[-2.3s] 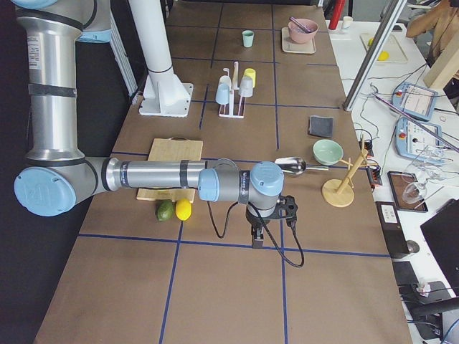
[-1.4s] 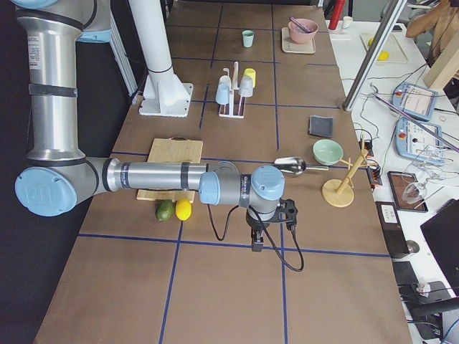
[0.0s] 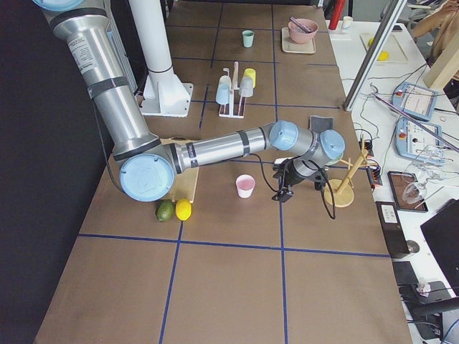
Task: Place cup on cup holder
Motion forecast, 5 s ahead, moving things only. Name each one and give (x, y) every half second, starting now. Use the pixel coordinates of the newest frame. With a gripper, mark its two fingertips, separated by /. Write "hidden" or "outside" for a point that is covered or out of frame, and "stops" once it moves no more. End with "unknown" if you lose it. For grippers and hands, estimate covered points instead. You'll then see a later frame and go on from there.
pink cup: (245, 186) (245, 186) (245, 186) (245, 186) (245, 186) (245, 186) (245, 187) (245, 187) (249, 183) (259, 171) (269, 159)
robot's left gripper: outside (271, 6)/(268, 12) (269, 20)/(266, 26) (269, 26)/(266, 33) (265, 29)/(262, 36) (260, 31)/(258, 38) (256, 34)/(253, 41) (250, 37)/(248, 44) (246, 39)/(244, 46) stops
robot's right gripper: (275, 179)/(274, 199) (274, 177)/(272, 196) (264, 178)/(262, 195) (254, 179)/(252, 196) (248, 182)/(246, 199) (245, 183)/(243, 200) (245, 183)/(244, 200) (245, 184)/(243, 199) (245, 181)/(244, 194) (258, 171)/(258, 184) (271, 156)/(274, 169)

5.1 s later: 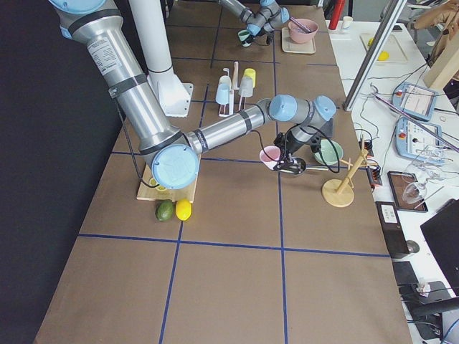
pink cup: (271, 158) (271, 154) (276, 149) (282, 144) (287, 133) (288, 112) (281, 90) (274, 68) (269, 63) (266, 66) (261, 70)
mint green cup: (245, 38) (248, 33) (259, 33) (272, 34) (279, 32) (276, 26) (265, 28) (254, 31) (241, 37) (228, 44) (221, 50)
robot's left gripper: (243, 38)/(242, 43) (245, 35)/(243, 40) (258, 32)/(255, 36) (275, 37)/(268, 39) (281, 36)/(273, 37) (282, 29)/(273, 31) (278, 26)/(268, 30) (263, 32)/(253, 35) (240, 42)/(229, 43) (226, 46)/(215, 48) (228, 51)/(217, 55)
robot's right gripper: (272, 155)/(275, 168) (273, 154)/(281, 165) (272, 151)/(280, 161) (280, 144)/(291, 153) (287, 132)/(298, 140) (289, 107)/(301, 114) (282, 78)/(293, 86) (270, 56)/(281, 65) (263, 46)/(274, 55) (264, 55)/(275, 63) (258, 62)/(269, 68)

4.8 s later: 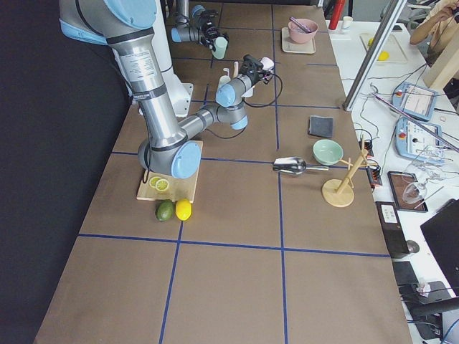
pink cup: (264, 68) (257, 72) (250, 77) (250, 78) (250, 79) (250, 79) (250, 79) (249, 78) (248, 81) (247, 91) (246, 96)
mint green cup: (219, 48) (223, 53) (226, 57) (229, 60) (229, 64) (227, 68) (226, 72) stops
robot's left gripper: (227, 49)/(216, 51) (229, 55)/(218, 58) (232, 58)/(221, 62) (236, 59)/(226, 63) (236, 64)/(226, 67) (237, 65)/(227, 69) (240, 60)/(225, 66) (240, 57)/(225, 62) (247, 42)/(232, 46) (261, 37)/(247, 45) (277, 39)/(266, 47)
robot's right gripper: (262, 61)/(273, 68) (251, 63)/(262, 69) (247, 68)/(258, 74) (248, 72)/(259, 78) (247, 73)/(258, 79) (243, 72)/(254, 78) (247, 72)/(258, 77) (246, 71)/(257, 76) (243, 71)/(254, 76) (244, 72)/(255, 78) (243, 72)/(258, 80)

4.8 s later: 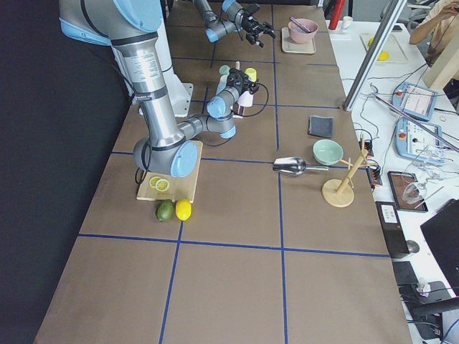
robot's left gripper: (272, 38)/(260, 46) (283, 39)/(273, 46) (280, 32)/(272, 39) (269, 22)/(262, 30) (262, 7)/(258, 14) outside/(253, 3) outside/(251, 1) stops
robot's right gripper: (243, 72)/(258, 80) (245, 70)/(261, 78) (266, 67)/(282, 74) (287, 75)/(302, 82) (298, 95)/(311, 103) (292, 118)/(303, 128) (280, 127)/(287, 140) (276, 147)/(279, 164) (266, 175)/(267, 194) (258, 199)/(260, 221) (248, 218)/(249, 242)

